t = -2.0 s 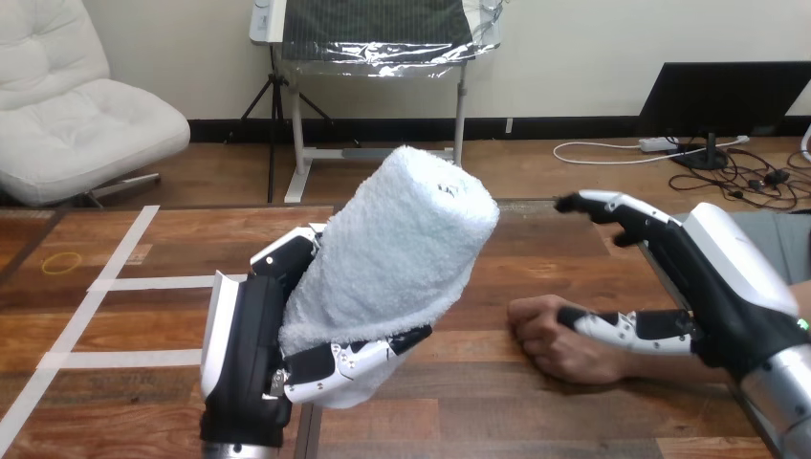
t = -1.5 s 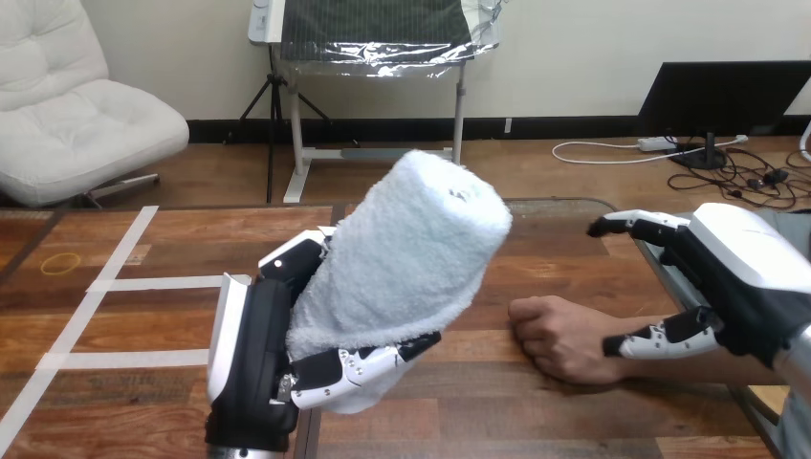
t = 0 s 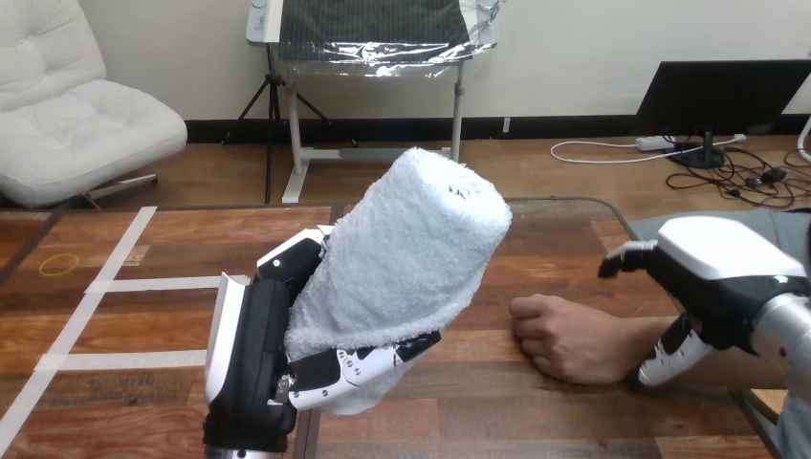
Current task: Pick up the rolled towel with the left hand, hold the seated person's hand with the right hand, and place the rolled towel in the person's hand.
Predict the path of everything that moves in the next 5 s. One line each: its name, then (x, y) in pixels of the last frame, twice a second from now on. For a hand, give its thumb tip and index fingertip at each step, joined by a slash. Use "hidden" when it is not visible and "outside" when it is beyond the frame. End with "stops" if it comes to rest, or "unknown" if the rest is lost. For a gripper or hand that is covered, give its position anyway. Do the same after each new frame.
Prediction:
rolled white towel: (397, 273) (398, 273) (392, 273) (388, 272) (381, 272) (381, 273) (381, 274) (379, 279) (374, 288) (369, 298) (383, 290)
left robot hand: (438, 336)/(378, 247) (440, 339)/(378, 247) (435, 337)/(371, 246) (430, 337)/(367, 247) (423, 336)/(361, 246) (423, 338)/(361, 247) (423, 339)/(361, 248) (420, 340)/(360, 252) (411, 341)/(358, 260) (402, 341)/(356, 268) (414, 330)/(373, 257)
right robot hand: (632, 382)/(599, 273) (646, 398)/(606, 292) (658, 404)/(620, 301) (669, 411)/(636, 309) (677, 419)/(647, 318) (677, 418)/(651, 319) (678, 416)/(655, 320) (676, 413)/(658, 321) (673, 407)/(659, 320) (669, 402)/(660, 320) (665, 398)/(654, 318)

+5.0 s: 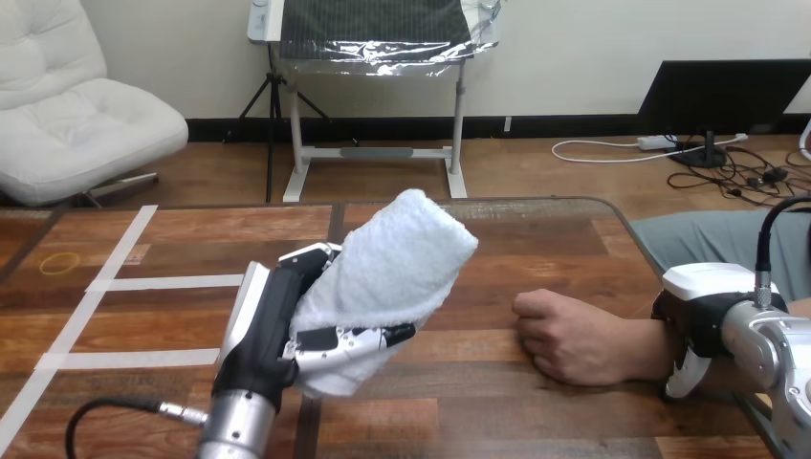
rolled white towel: (383, 290) (389, 276) (402, 269) (421, 269) (437, 271) (450, 275) (463, 277) (473, 272) (478, 257) (484, 250) (489, 249)
left robot hand: (414, 330)/(373, 257) (419, 312)/(380, 246) (433, 303)/(393, 241) (453, 304)/(414, 241) (467, 309)/(430, 244) (479, 311)/(444, 248) (493, 314)/(457, 250) (501, 310)/(467, 245) (502, 297)/(472, 230) (505, 292)/(476, 224) (511, 292)/(481, 222)
right robot hand: (665, 398)/(654, 318) (660, 394)/(651, 316) (655, 392)/(649, 314) (651, 392)/(647, 310) (649, 387)/(648, 304) (643, 373)/(646, 290) (636, 362)/(641, 278) (629, 352)/(636, 267) (625, 344)/(633, 259) stops
person's hand: (526, 307)/(521, 320) (525, 306)/(520, 318) (525, 304)/(518, 317) (521, 296)/(512, 310) (517, 277)/(500, 297) (519, 261)/(494, 285) (521, 256)/(501, 257) (524, 247)/(505, 233) (528, 235)/(503, 213) (533, 228)/(505, 205) (538, 226)/(510, 203)

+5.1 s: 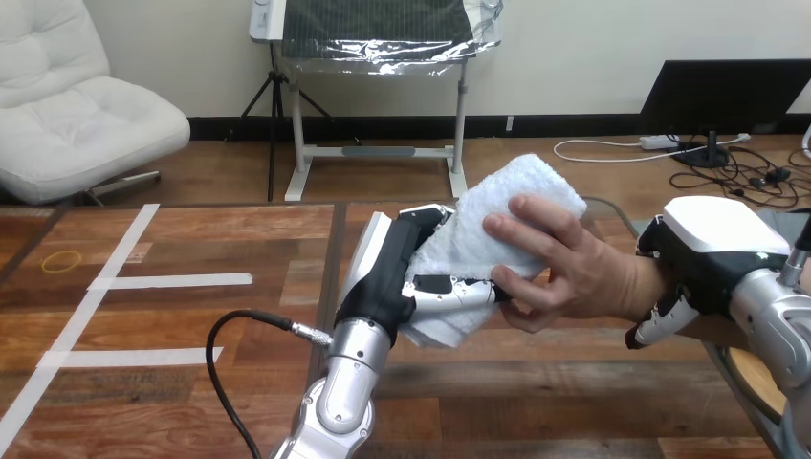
rolled white towel: (490, 249) (493, 249) (495, 251) (498, 254) (503, 260) (513, 269) (521, 272) stops
left robot hand: (512, 292)/(482, 222) (514, 292)/(484, 223) (515, 294)/(486, 224) (517, 298)/(489, 227) (523, 306)/(498, 234) (535, 318)/(515, 244) (548, 329)/(526, 244) (549, 334)/(528, 245) (547, 335)/(528, 247) (545, 338)/(528, 249) (537, 333)/(520, 242)
right robot hand: (630, 342)/(637, 256) (631, 344)/(638, 257) (633, 346)/(639, 258) (636, 348)/(640, 260) (637, 355)/(632, 261) (632, 367)/(617, 258) (632, 368)/(615, 251) (631, 370)/(616, 251) (630, 372)/(614, 252) (630, 372)/(613, 253) (635, 366)/(621, 249)
person's hand: (539, 226)/(511, 203) (541, 227)/(514, 204) (544, 230)/(517, 207) (547, 234)/(521, 213) (552, 239)/(526, 219) (559, 245)/(533, 227) (564, 248)/(539, 230) stops

